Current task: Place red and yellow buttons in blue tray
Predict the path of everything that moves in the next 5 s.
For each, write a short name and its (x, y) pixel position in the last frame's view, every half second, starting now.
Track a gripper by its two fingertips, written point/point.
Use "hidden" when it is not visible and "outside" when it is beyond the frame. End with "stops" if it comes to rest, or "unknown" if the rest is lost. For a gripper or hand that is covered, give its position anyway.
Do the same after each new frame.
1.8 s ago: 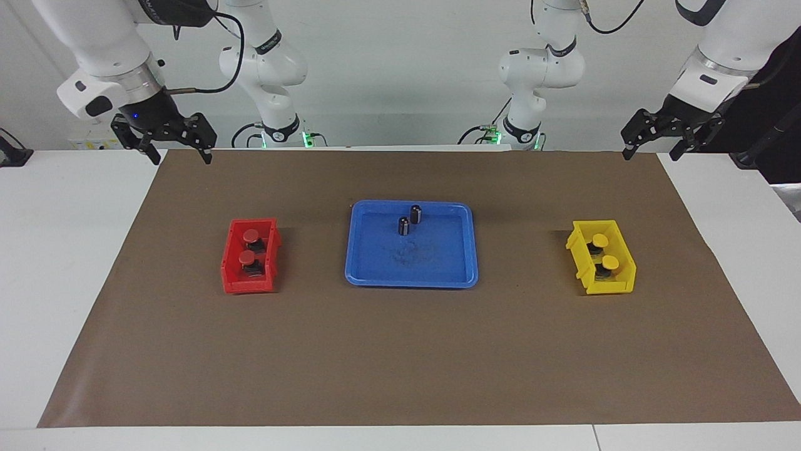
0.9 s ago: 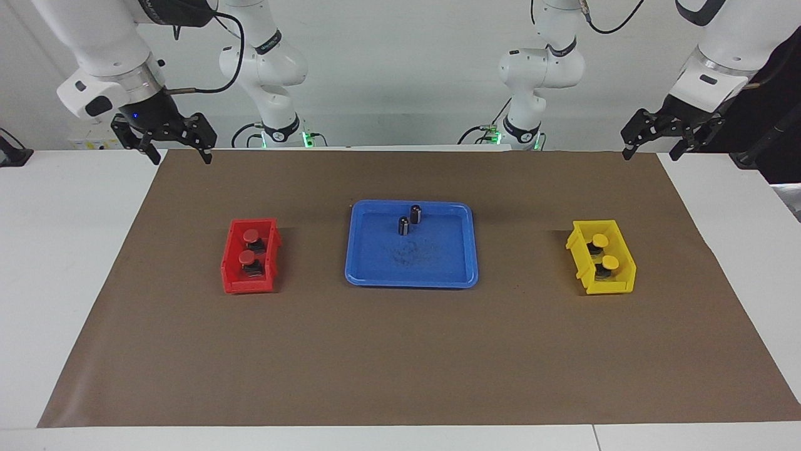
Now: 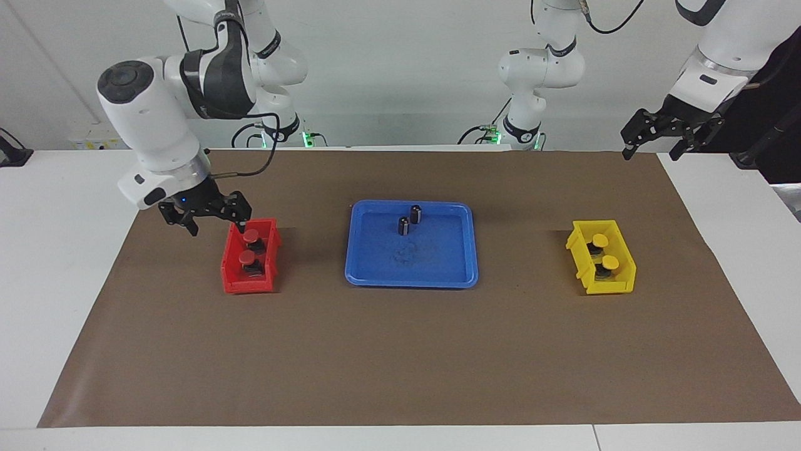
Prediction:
red button: (249, 262) (249, 262) (249, 262) (249, 262) (245, 259) (240, 249) (324, 244) (402, 244) (405, 252) stops
robot's left gripper: (630, 156)/(673, 156) (630, 156)/(673, 156) (630, 158)/(674, 159) (627, 175)/(671, 175) (627, 176)/(672, 176) (630, 192)/(675, 191) (610, 254)/(646, 253) (614, 265)/(640, 263) (606, 267)/(630, 264) (602, 266)/(626, 263) (599, 266)/(622, 264)
robot's right gripper: (196, 231)/(240, 230) (218, 256)/(254, 254) (227, 262)/(256, 261) (234, 265)/(260, 264) (240, 264)/(258, 263) (224, 248)/(241, 247) (320, 245)/(337, 245) (397, 247)/(413, 248) (397, 254)/(412, 255) (391, 253)/(418, 255) (315, 245)/(349, 247)

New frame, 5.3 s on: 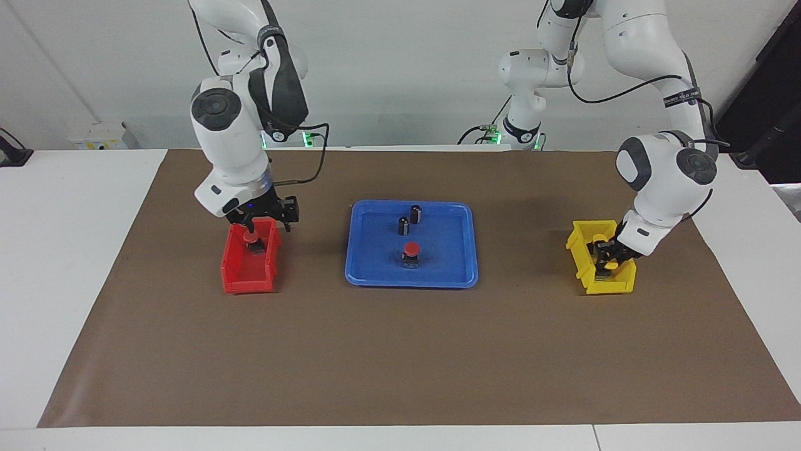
red button: (253, 239) (253, 239) (253, 239) (253, 239) (249, 237) (276, 234) (341, 243) (374, 251) stops
yellow button: (607, 266) (603, 261) (553, 248) (462, 247) (442, 253) stops
robot's left gripper: (602, 266)/(616, 265) (620, 255)/(636, 254) (543, 245)/(560, 243) (449, 247)/(464, 246) (432, 252)/(447, 250) (430, 254)/(447, 253) (470, 237)/(506, 232) (596, 216)/(635, 215) (608, 239)/(635, 238) (595, 248)/(620, 246) (594, 249)/(608, 248)
robot's right gripper: (252, 230)/(286, 229) (233, 239)/(263, 235) (234, 239)/(259, 235) (240, 238)/(259, 236) (241, 237)/(256, 235) (254, 228)/(271, 225) (339, 238)/(356, 236) (369, 250)/(384, 249) (346, 246)/(380, 247) (247, 202)/(290, 206) (179, 158)/(226, 161)

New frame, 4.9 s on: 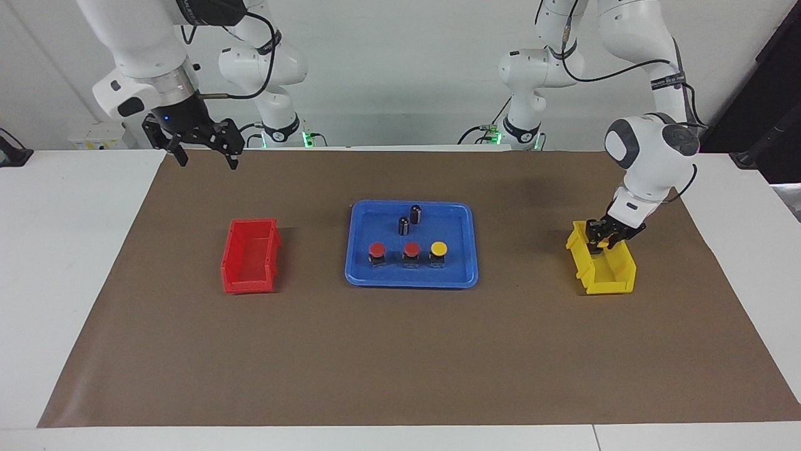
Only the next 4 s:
yellow button: (598, 244) (608, 241) (517, 236) (464, 241) (463, 248) stops
robot's left gripper: (592, 248)/(609, 247) (605, 243)/(621, 243) (514, 237)/(529, 235) (457, 246)/(472, 243) (455, 253)/(472, 250) (454, 241)/(489, 235) (512, 223)/(551, 219) (591, 186)/(633, 184) (626, 178)/(666, 174)
robot's right gripper: (185, 162)/(231, 165) (166, 159)/(212, 164) stops

